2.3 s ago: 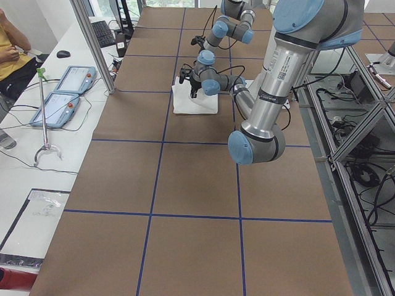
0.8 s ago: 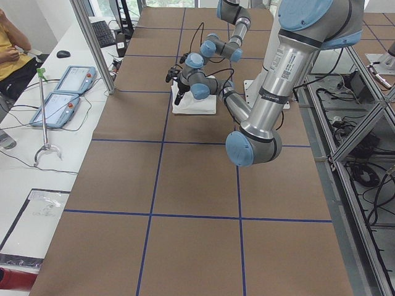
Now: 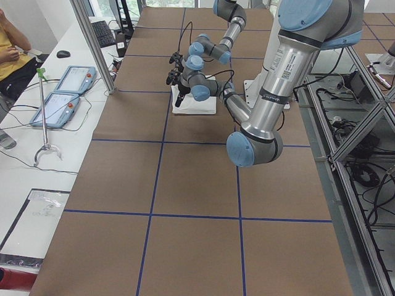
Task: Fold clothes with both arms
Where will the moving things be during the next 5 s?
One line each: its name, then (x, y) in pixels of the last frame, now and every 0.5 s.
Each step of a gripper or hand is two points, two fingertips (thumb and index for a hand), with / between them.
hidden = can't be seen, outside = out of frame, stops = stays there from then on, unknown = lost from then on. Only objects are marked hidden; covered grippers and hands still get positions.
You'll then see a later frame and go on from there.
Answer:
human hand on the left: (14, 49)/(19, 54) (14, 49)/(19, 54) (13, 48)/(19, 53) (9, 42)/(15, 45) (5, 35)/(11, 37) (11, 40)/(17, 42) (24, 52)/(29, 55) (36, 65)/(41, 67) stops
robot's right gripper: (173, 85)/(179, 78) (176, 84)/(178, 81) (177, 83)/(178, 82) (178, 82)/(178, 82) (179, 83)/(180, 83) (178, 85)/(181, 80) (176, 84)/(180, 79) (178, 85)/(181, 80) (181, 85)/(182, 84) (180, 83)/(180, 83) (176, 78)/(176, 78)

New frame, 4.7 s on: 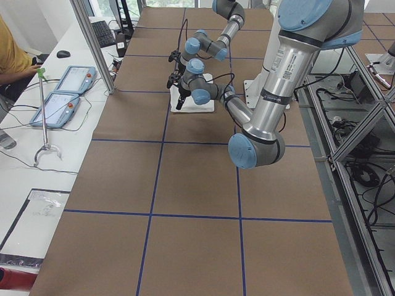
human hand on the left: (37, 65)/(42, 67) (37, 64)/(42, 66) (38, 64)/(42, 65) (38, 63)/(42, 64) (38, 62)/(42, 63) (38, 62)/(43, 63) (38, 62)/(43, 63) (39, 62)/(44, 62) (39, 60)/(44, 61) stops
robot's left gripper: (177, 109)/(182, 98) (178, 109)/(182, 97) (179, 106)/(183, 95) (178, 113)/(186, 102) (172, 146)/(182, 133) (177, 189)/(184, 171) (193, 210)/(197, 190) (199, 208)/(202, 187) (197, 205)/(202, 184) (198, 207)/(202, 186) (202, 213)/(206, 191)
robot's right gripper: (179, 81)/(179, 81) (176, 78)/(176, 78) (172, 73)/(176, 67) (177, 45)/(178, 38) (187, 18)/(185, 11) (201, 7)/(200, 1) (204, 6)/(204, 0) (204, 6)/(204, 0) (204, 6)/outside stops

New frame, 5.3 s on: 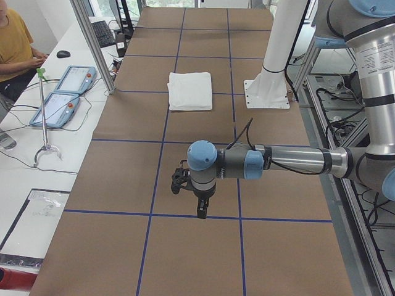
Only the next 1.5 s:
robot's left gripper: (203, 215)/(207, 193) (203, 217)/(207, 195) (201, 216)/(205, 194) (194, 214)/(199, 192)

